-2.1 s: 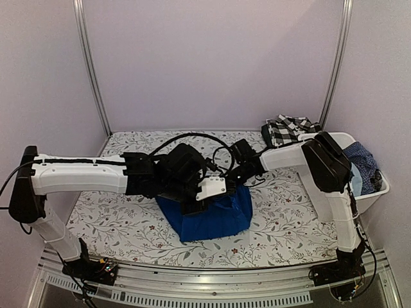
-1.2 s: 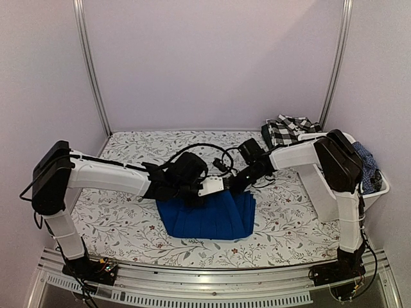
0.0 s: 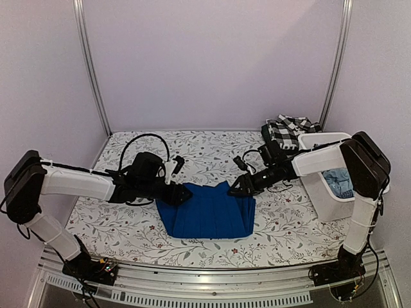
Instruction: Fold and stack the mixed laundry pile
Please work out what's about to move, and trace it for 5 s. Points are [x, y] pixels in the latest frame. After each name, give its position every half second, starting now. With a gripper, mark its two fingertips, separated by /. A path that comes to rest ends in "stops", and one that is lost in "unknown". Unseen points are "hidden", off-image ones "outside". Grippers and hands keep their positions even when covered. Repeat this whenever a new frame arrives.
royal blue garment: [206, 212] [206, 206] [205, 202] [204, 196] [205, 195] [207, 195] [208, 195] [207, 194] [206, 193] [204, 191] [202, 186]
left gripper: [193, 194]/[189, 198] [195, 182]/[192, 184] [193, 184]/[191, 187] [197, 183]/[195, 187] [217, 195]/[215, 199] [237, 207]/[234, 211] [247, 211]/[245, 214] [247, 198]/[245, 202] [245, 199]/[243, 203] [233, 196]/[230, 203] [204, 185]/[194, 199]
right gripper: [228, 192]/[230, 195] [230, 189]/[232, 192] [227, 187]/[230, 189] [226, 180]/[231, 183] [236, 183]/[246, 188] [246, 187]/[261, 194] [249, 193]/[263, 203] [241, 192]/[252, 207] [233, 191]/[243, 209] [227, 191]/[235, 204] [219, 188]/[223, 191]

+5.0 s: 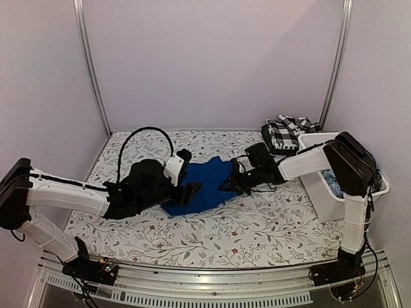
royal blue garment: [202, 186] [205, 178] [212, 170] [228, 153] [247, 131] [261, 118] [270, 117] [282, 119] [288, 126] stops
left gripper: [202, 184]/[192, 198] [185, 184]/[180, 192] [192, 179]/[189, 184] [216, 159]/[212, 163] [237, 137]/[234, 142] [247, 133]/[243, 141] [245, 140]/[238, 153] [242, 145]/[234, 159] [237, 147]/[229, 160] [230, 137]/[222, 150] [214, 120]/[208, 134]
right gripper: [218, 187]/[222, 190] [225, 180]/[229, 182] [231, 171]/[234, 174] [244, 154]/[246, 158] [263, 132]/[265, 137] [276, 117]/[278, 122] [286, 112]/[287, 118] [304, 113]/[306, 118] [313, 114]/[314, 121] [316, 103]/[316, 113] [312, 104]/[314, 114]

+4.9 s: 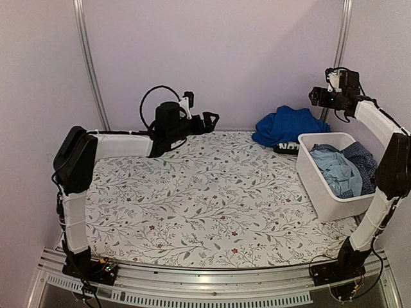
light blue printed T-shirt: [338, 172] [338, 172] [338, 173] [339, 168] [335, 139] [290, 110] [228, 124] [195, 137] [222, 189] stops
left gripper: [218, 116]/[213, 130] [201, 132]/[196, 146] [191, 142]/[186, 155] [187, 140]/[184, 154] [182, 137]/[180, 151] [171, 134]/[170, 148] [150, 129]/[151, 142] [149, 130]/[150, 143] [158, 141]/[157, 154] [163, 156]/[161, 167] [167, 169]/[165, 177]
right gripper: [310, 94]/[312, 104] [321, 131]/[320, 142] [323, 163]/[324, 170] [335, 140]/[335, 146] [344, 79]/[344, 86] [278, 28]/[281, 32] [209, 39]/[210, 43] [210, 55]/[213, 59] [258, 162]/[263, 166] [230, 183]/[235, 186] [208, 196]/[213, 199]

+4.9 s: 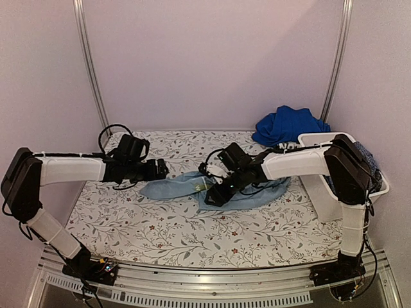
light blue printed T-shirt: [222, 189] [226, 184] [231, 178] [230, 185] [227, 195] [227, 197] [223, 183] [221, 189] [220, 198] stops
left gripper: [168, 169]/[165, 177] [165, 170]/[162, 178] [162, 171]/[159, 180] [166, 176]/[163, 184] [181, 173]/[178, 179] [176, 186]/[174, 190] [172, 172]/[170, 176] [175, 189]/[168, 201] [169, 189]/[161, 200] [176, 189]/[173, 193] [189, 190]/[187, 194]
right gripper: [205, 201]/[211, 204] [223, 165]/[227, 168] [241, 129]/[243, 133] [263, 150]/[266, 154] [273, 204]/[276, 207] [275, 210]/[278, 214] [274, 170]/[276, 174] [277, 176]/[280, 180] [280, 194]/[283, 198] stops

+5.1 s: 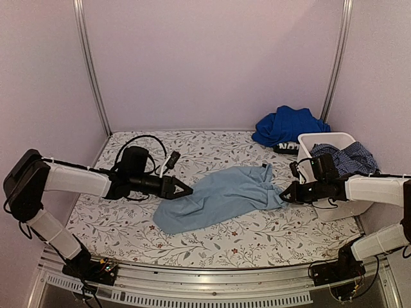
light blue printed T-shirt: [220, 198] [220, 198] [221, 199] [221, 199] [221, 199] [221, 199] [221, 190] [222, 162] [221, 135] [208, 115] [198, 102]
left gripper: [193, 190]/[191, 193] [180, 185]/[178, 188] [193, 200]/[191, 203] [196, 231]/[192, 234] [199, 227]/[195, 230] [201, 223]/[197, 227] [187, 203]/[183, 207] [156, 138]/[153, 143] [124, 86]/[122, 93] [113, 59]/[111, 66] [119, 57]/[117, 62]
right gripper: [279, 195]/[282, 198] [279, 195]/[282, 199] [280, 195]/[283, 199] [280, 195]/[283, 199] [280, 193]/[283, 197] [281, 192]/[283, 196] [282, 173]/[284, 177] [285, 110]/[287, 114] [299, 53]/[301, 57] [297, 29]/[299, 34] [264, 32]/[266, 36]

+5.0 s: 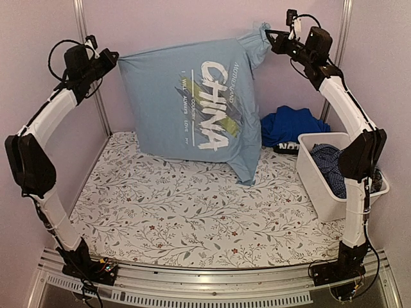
light blue printed T-shirt: [198, 103] [199, 96] [193, 137] [193, 139] [189, 165] [188, 168] stops
left gripper: [119, 55]/[117, 60] [115, 92]/[114, 97] [123, 136]/[121, 140] [108, 142]/[106, 145] [99, 144]/[90, 157] [127, 165]/[112, 178] [124, 174]/[109, 191] [120, 176]/[108, 193] [121, 173]/[112, 186] [115, 180]/[107, 192] [114, 193]/[107, 203]
right gripper: [265, 30]/[266, 34] [252, 57]/[254, 60] [243, 113]/[245, 117] [244, 128]/[246, 132] [247, 141]/[248, 144] [233, 173]/[235, 176] [247, 193]/[257, 197] [243, 202]/[256, 208] [252, 175]/[264, 182] [249, 188]/[260, 194] [240, 205]/[251, 209]

